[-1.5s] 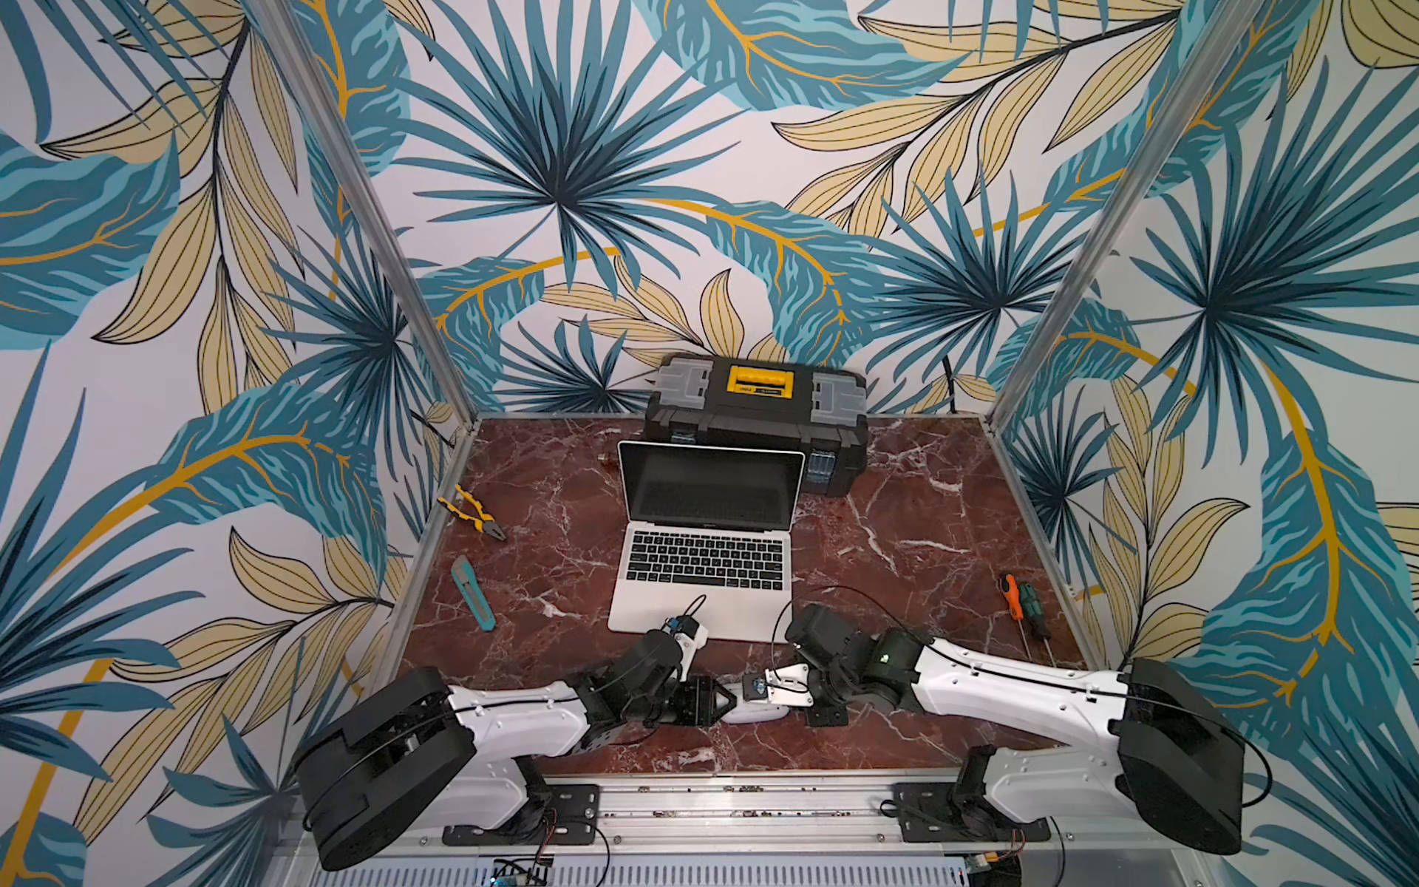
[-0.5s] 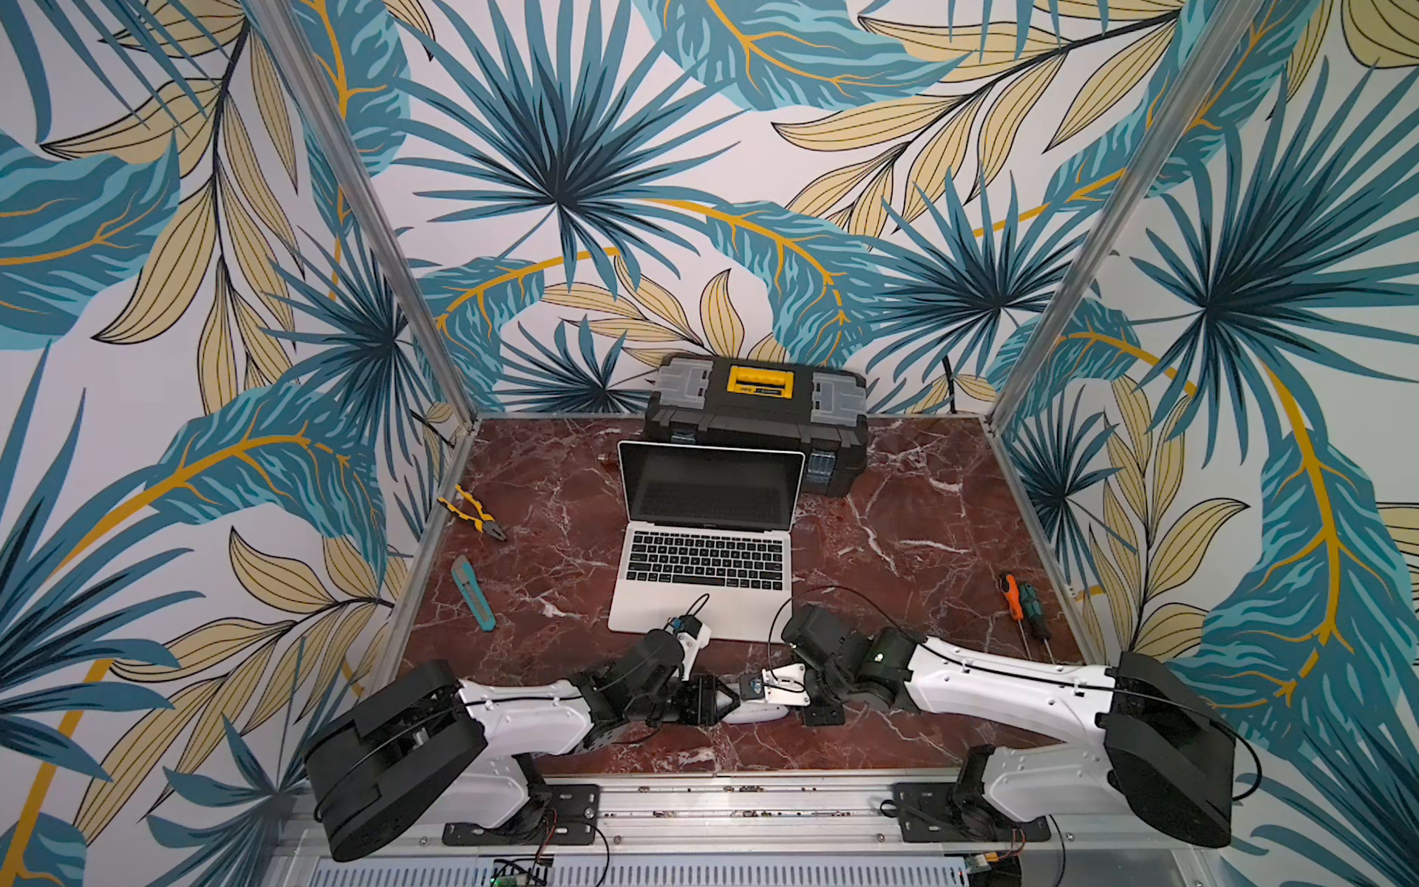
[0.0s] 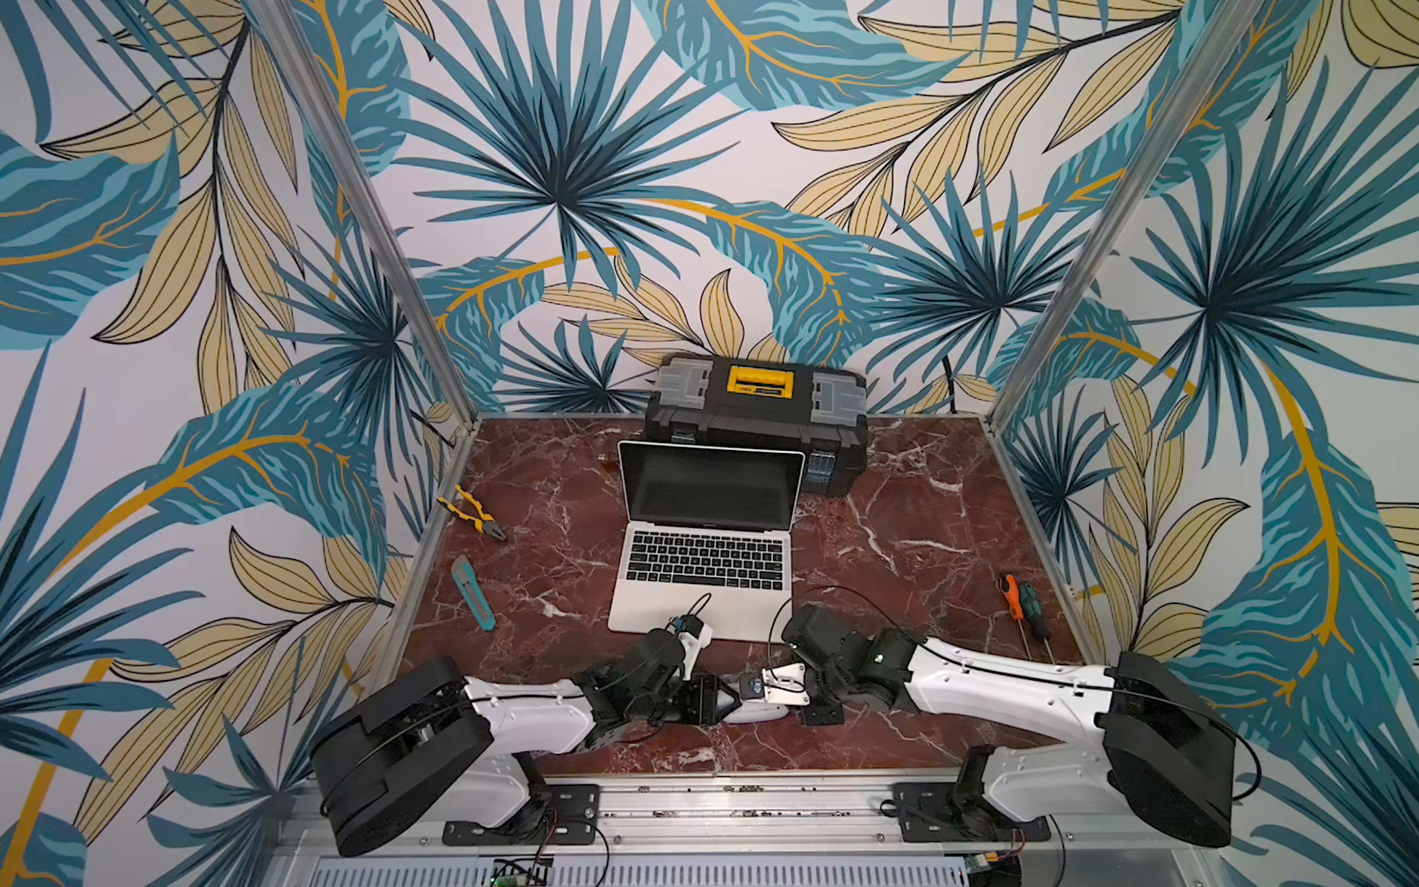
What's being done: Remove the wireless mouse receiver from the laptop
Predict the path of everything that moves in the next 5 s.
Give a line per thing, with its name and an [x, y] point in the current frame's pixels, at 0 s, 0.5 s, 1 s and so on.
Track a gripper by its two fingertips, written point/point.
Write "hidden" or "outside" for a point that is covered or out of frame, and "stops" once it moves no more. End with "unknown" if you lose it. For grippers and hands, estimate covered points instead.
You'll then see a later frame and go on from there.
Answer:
right gripper: [769, 710]/[769, 699] [769, 710]/[769, 699] [769, 710]/[769, 699] [769, 710]/[769, 699] [776, 701]/[776, 690] [785, 682]/[784, 672] [781, 682]/[779, 673] [784, 699]/[782, 691] stops

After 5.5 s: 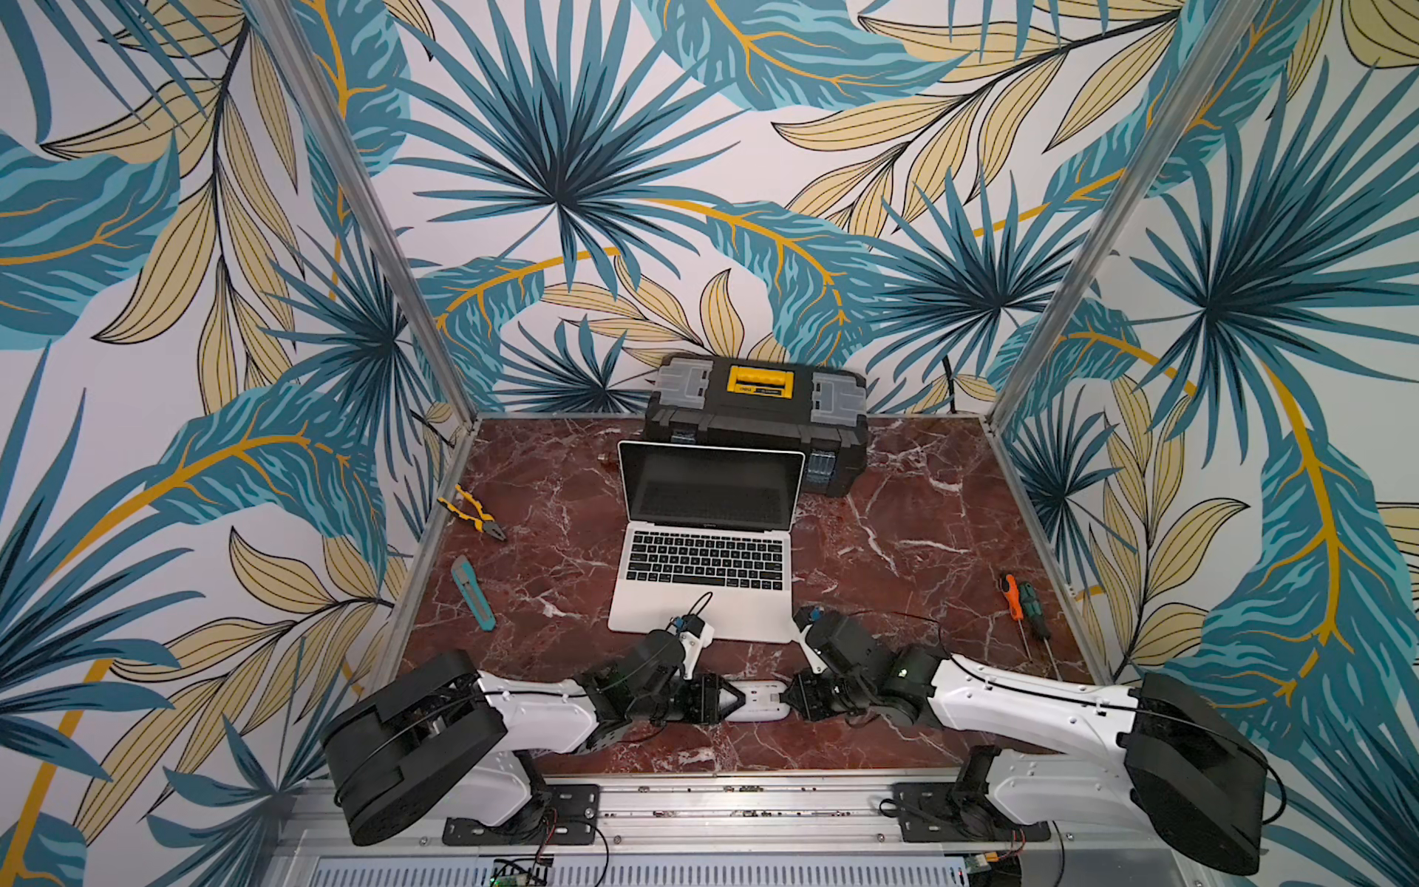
left gripper: [745, 712]/[745, 692] [745, 712]/[745, 692] [745, 712]/[745, 692] [745, 712]/[745, 692] [736, 710]/[738, 692] [713, 717]/[717, 701] [702, 718]/[708, 702] stops
right gripper: [780, 699]/[778, 692] [787, 699]/[785, 692] [778, 699]/[776, 692] [774, 699]/[772, 692] [772, 662]/[768, 653] [761, 670]/[756, 661] [760, 689]/[754, 675] [761, 708]/[754, 688] [764, 723]/[754, 697] [772, 721]/[756, 687] [767, 718]/[754, 685]

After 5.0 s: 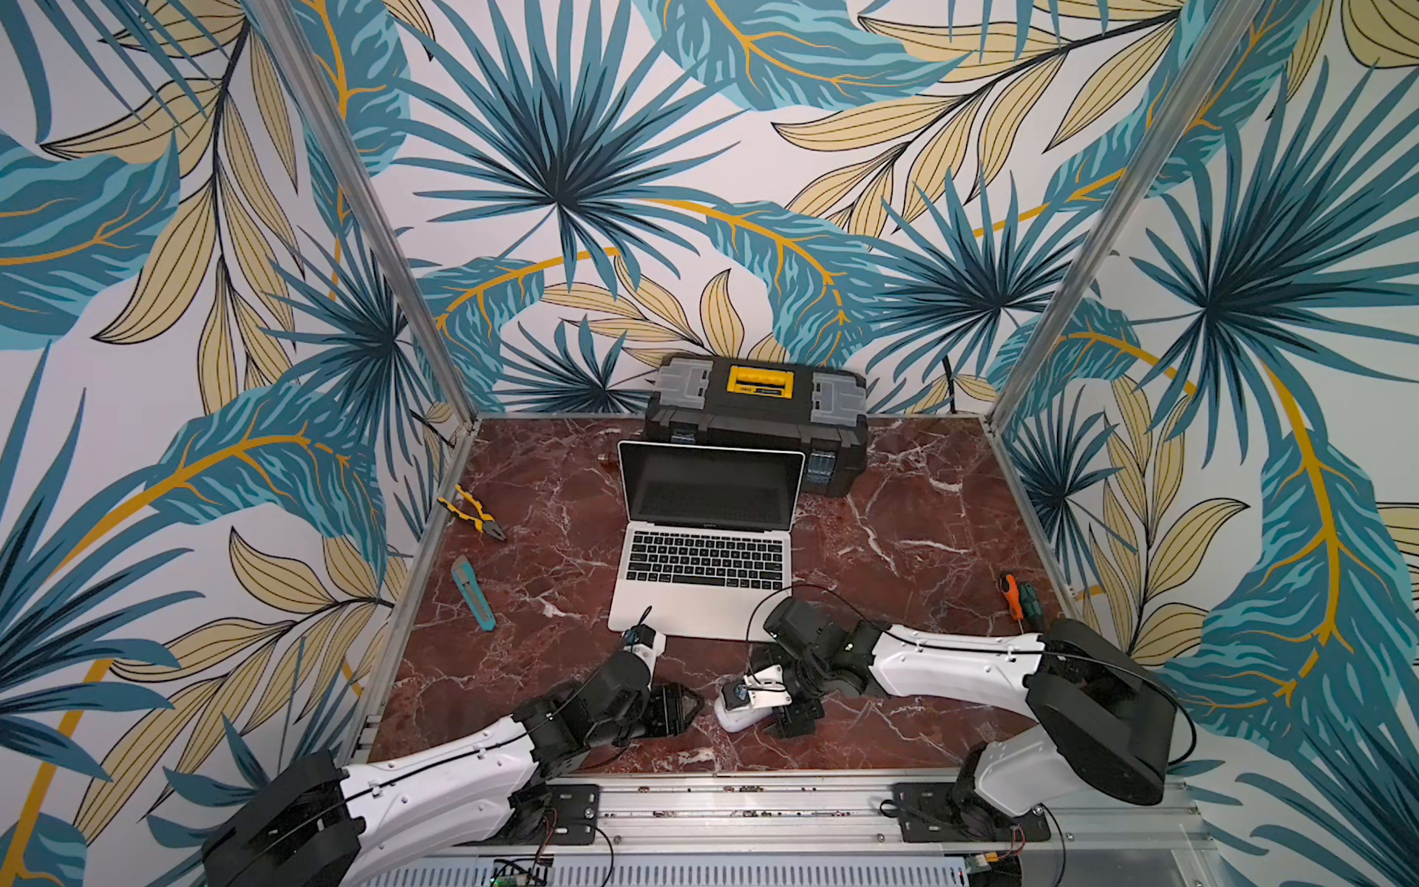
white wireless mouse: [749, 703] [749, 701] [749, 679] [747, 650] [747, 652] [744, 654] [741, 652] [744, 651] [747, 650] [794, 639] [825, 647]
left gripper: [698, 714]/[703, 699] [699, 716]/[705, 700] [711, 701]/[709, 682] [731, 674]/[714, 641] [741, 674]/[721, 621] [747, 678]/[728, 623] [747, 677]/[729, 625] [753, 667]/[736, 631] [760, 656]/[745, 639] [803, 648]/[807, 625] [838, 652]/[840, 632]
right gripper: [767, 718]/[754, 685] [765, 717]/[755, 684] [760, 697]/[755, 663] [753, 674]/[752, 633] [749, 681]/[747, 630] [749, 683]/[744, 632] [746, 683]/[741, 632] [785, 658]/[766, 609] [836, 628]/[798, 581] [902, 559]/[893, 510] [905, 561]/[898, 517]

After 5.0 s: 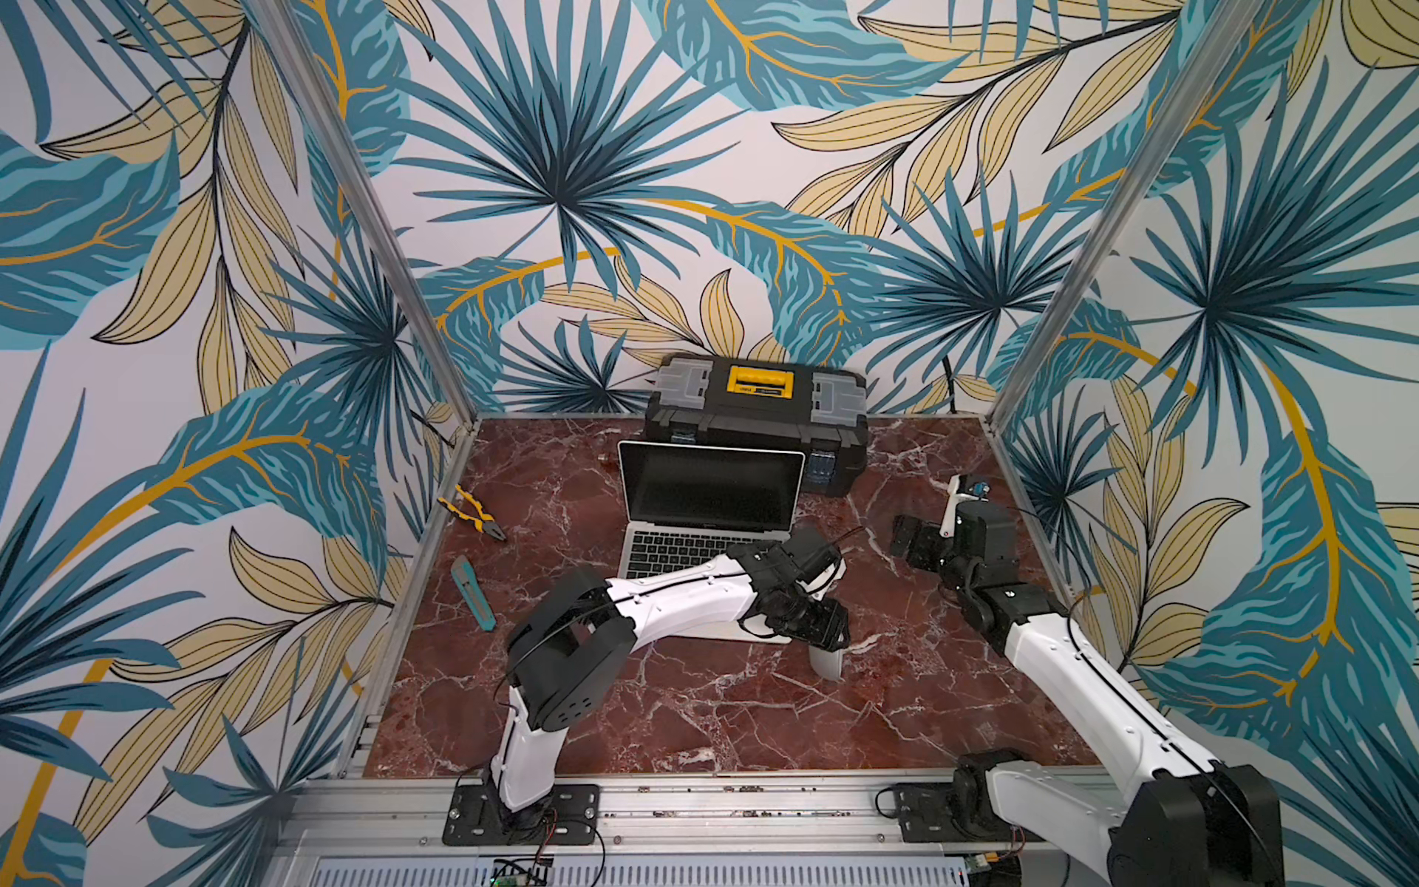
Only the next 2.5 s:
left gripper: [838, 652]/[840, 632] [844, 648]/[838, 634] [851, 645]/[827, 637] [751, 610]/[747, 575] [651, 584]/[661, 538] [598, 578]/[602, 548]
right gripper: [905, 561]/[898, 517] [894, 567]/[890, 527] [891, 568]/[886, 529] [896, 573]/[894, 534] [910, 577]/[913, 534] [926, 577]/[934, 531]

